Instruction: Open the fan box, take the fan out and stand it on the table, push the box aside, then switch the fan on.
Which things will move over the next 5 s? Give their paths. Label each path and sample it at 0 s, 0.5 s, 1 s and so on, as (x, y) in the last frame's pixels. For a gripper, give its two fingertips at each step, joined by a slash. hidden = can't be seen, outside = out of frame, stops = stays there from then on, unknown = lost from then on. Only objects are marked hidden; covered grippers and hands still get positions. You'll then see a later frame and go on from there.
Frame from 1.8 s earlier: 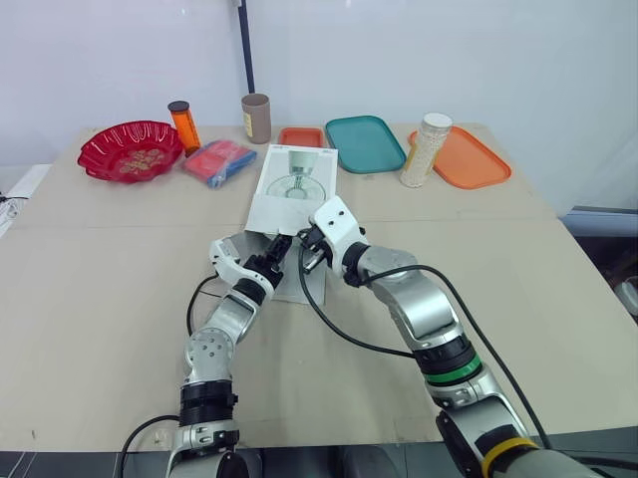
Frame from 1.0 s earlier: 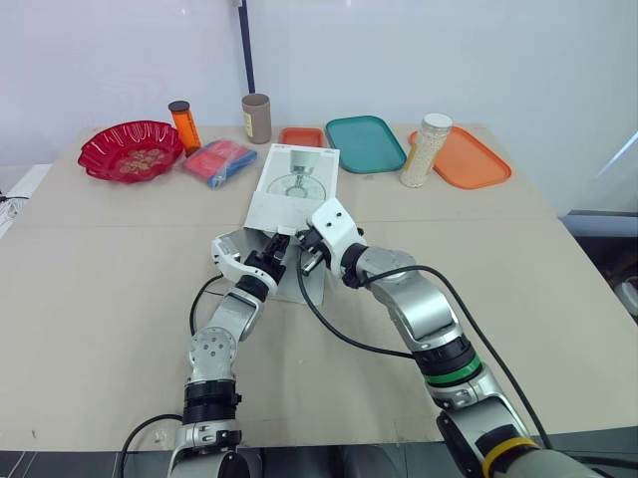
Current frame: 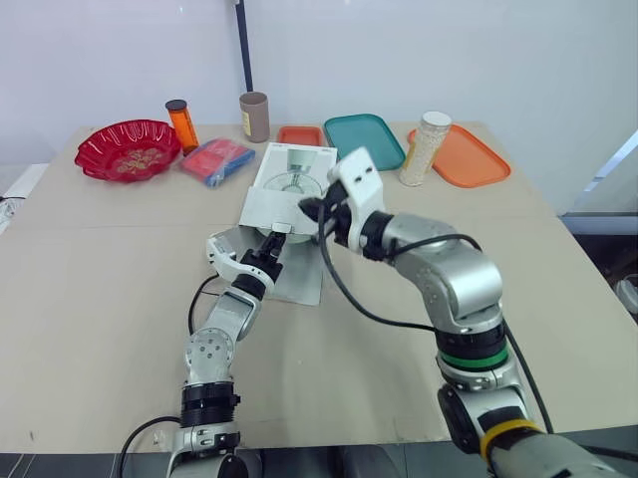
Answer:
white cardboard fan box: (285, 214) (281, 216) (277, 217) (272, 227) stops
mint green desk fan: (291, 204) (285, 207) (279, 210) (271, 225) (271, 232) (271, 237) (270, 244) stops
left gripper: (284, 223)/(283, 234) (278, 228)/(276, 238) (271, 233)/(269, 243) (270, 257)/(267, 266) (269, 266)/(266, 275) (268, 277)/(265, 285) (263, 286)/(260, 295) (249, 280)/(246, 291) (250, 265)/(245, 283) (252, 262)/(247, 281) (251, 268)/(247, 284)
right gripper: (305, 199)/(298, 204) (303, 207)/(300, 213) (300, 214)/(302, 221) (301, 220)/(303, 227) (298, 224)/(300, 231) (296, 225)/(298, 232) (293, 226)/(295, 233) stops

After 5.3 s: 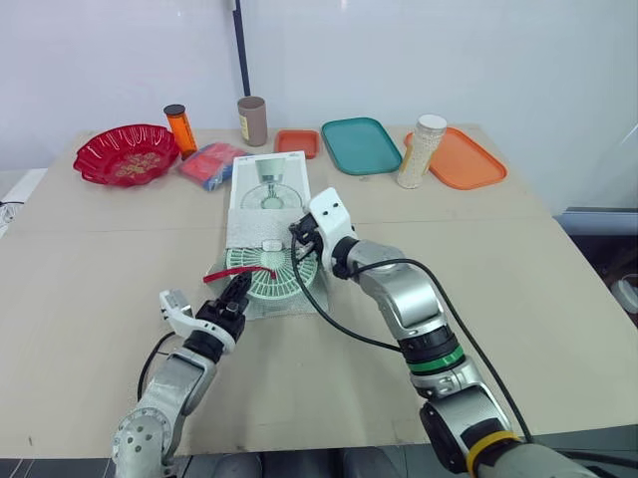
mint green desk fan: (271, 250) (263, 272) (255, 288) (247, 300) (243, 307) (242, 308) (240, 308) stops
left gripper: (250, 272)/(246, 287) (237, 293)/(235, 308) (227, 311)/(226, 325) (217, 326)/(218, 339) (214, 331)/(212, 349) (193, 337)/(189, 353) (164, 328)/(174, 353) (144, 307)/(171, 350) (146, 293)/(168, 339) (159, 298)/(172, 348) (172, 298)/(177, 352)
right gripper: (289, 226)/(291, 233) (288, 227)/(290, 234) (286, 228)/(288, 235) (283, 229)/(284, 236) (281, 229)/(283, 236) (280, 228)/(282, 235) (277, 228)/(279, 235) (282, 217)/(278, 227) (310, 186)/(286, 212) (322, 225)/(315, 269) (330, 253)/(335, 309)

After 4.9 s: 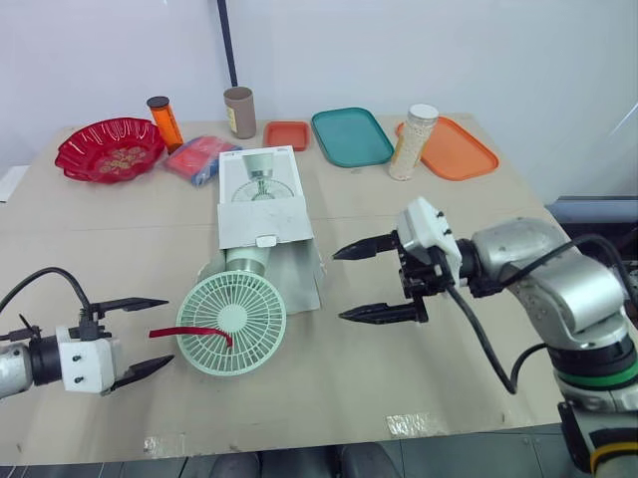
mint green desk fan: (236, 306) (238, 306) (239, 306) (241, 305) (247, 302) (249, 298) (250, 291) (249, 281) (249, 280) (248, 278) (222, 240)
left gripper: (169, 302)/(174, 356) (184, 289)/(186, 340) (197, 300)/(194, 342) (218, 295)/(208, 335) (223, 307)/(216, 335) (224, 302)/(218, 330) (223, 288)/(217, 318) (220, 271)/(213, 306) (219, 265)/(213, 305) (217, 260)/(212, 304) (173, 214)/(197, 252)
right gripper: (332, 257)/(338, 316) (326, 240)/(326, 288) (325, 242)/(323, 290) (322, 244)/(320, 293) (320, 243)/(318, 292) (321, 245)/(319, 294) (320, 247)/(318, 295) (321, 244)/(317, 293) (323, 242)/(318, 288) (326, 239)/(319, 284) (325, 235)/(318, 281)

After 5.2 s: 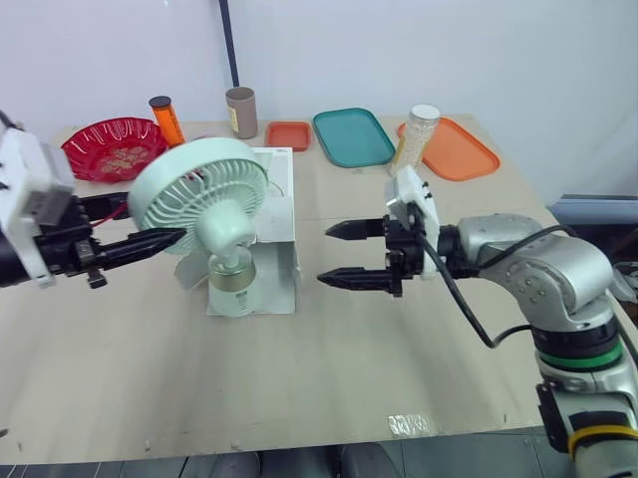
mint green desk fan: (211, 223) (145, 227) (81, 243) (33, 253) (46, 242) (52, 234) (58, 225) (52, 223) (55, 224) stops
left gripper: (150, 196)/(187, 232) (70, 204)/(119, 232) outside outside outside outside (2, 207)/(36, 235) (0, 205)/(23, 231) (0, 206)/(30, 232) stops
right gripper: (325, 232)/(317, 278) (303, 219)/(292, 265) (286, 200)/(269, 243) (271, 181)/(249, 222) (264, 167)/(242, 212) (263, 171)/(241, 216) (261, 175)/(239, 219) (253, 169)/(230, 213) stops

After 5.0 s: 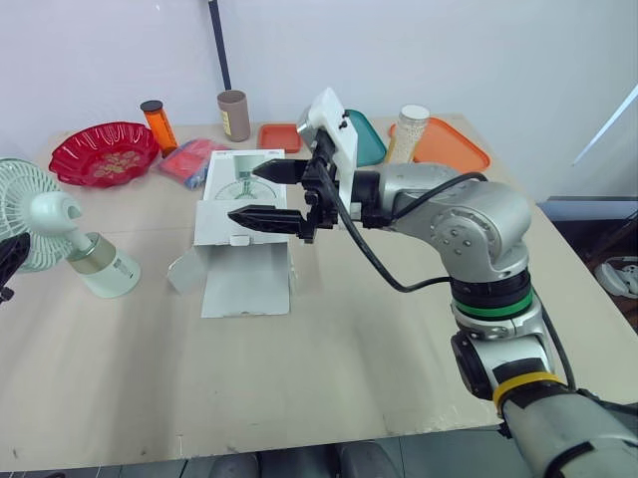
white cardboard fan box: (242, 226) (241, 226) (241, 226) (239, 226) (238, 226) (237, 226) (237, 226) (238, 225) (243, 222) (262, 230) (305, 242)
left gripper: (0, 207)/(29, 233) (0, 227)/(22, 254) (0, 246)/(16, 275) (36, 265)/(56, 298) (96, 284)/(127, 323) (108, 272)/(145, 309) (112, 255)/(151, 288) (132, 245)/(168, 279) (148, 245)/(182, 279) (156, 233)/(189, 266) (166, 211)/(200, 240)
right gripper: (252, 171)/(227, 214) (254, 177)/(230, 219) (256, 182)/(233, 225) (269, 198)/(245, 241) (288, 221)/(264, 264) (294, 229)/(268, 266) (292, 230)/(267, 262) (278, 224)/(263, 248) (278, 225)/(276, 233) (299, 222)/(298, 230) (356, 231)/(354, 239)

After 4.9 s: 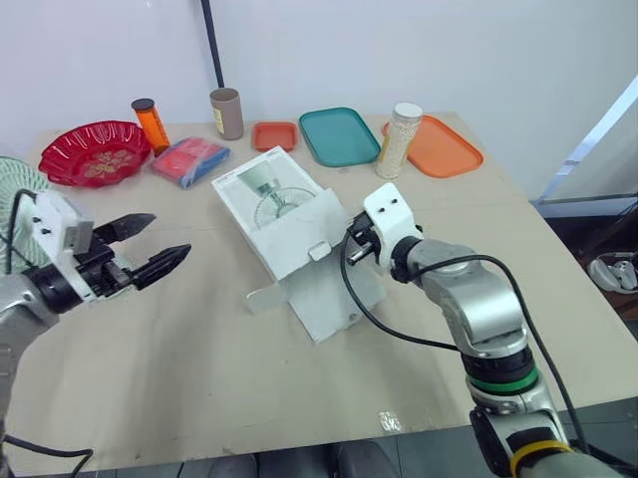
white cardboard fan box: (296, 238) (363, 255) (433, 264) (472, 266) (494, 266) stops
mint green desk fan: (48, 228) (61, 222) (64, 222) stops
left gripper: (157, 216)/(191, 245) (203, 205)/(234, 236) (234, 219)/(259, 257) (252, 232)/(272, 274) (266, 239)/(283, 283) (275, 248)/(289, 293) (278, 254)/(290, 297) (261, 268)/(279, 309) (219, 297)/(250, 334) (124, 331)/(174, 348) (0, 341)/(52, 347)
right gripper: (348, 226)/(346, 234) (421, 259)/(418, 268) (494, 285)/(494, 296) (536, 288)/(536, 299) (557, 282)/(554, 294) (560, 276)/(543, 300) (582, 266)/(550, 300) (512, 236)/(484, 275) (336, 200)/(322, 257) (307, 210)/(291, 261) (295, 205)/(276, 253)

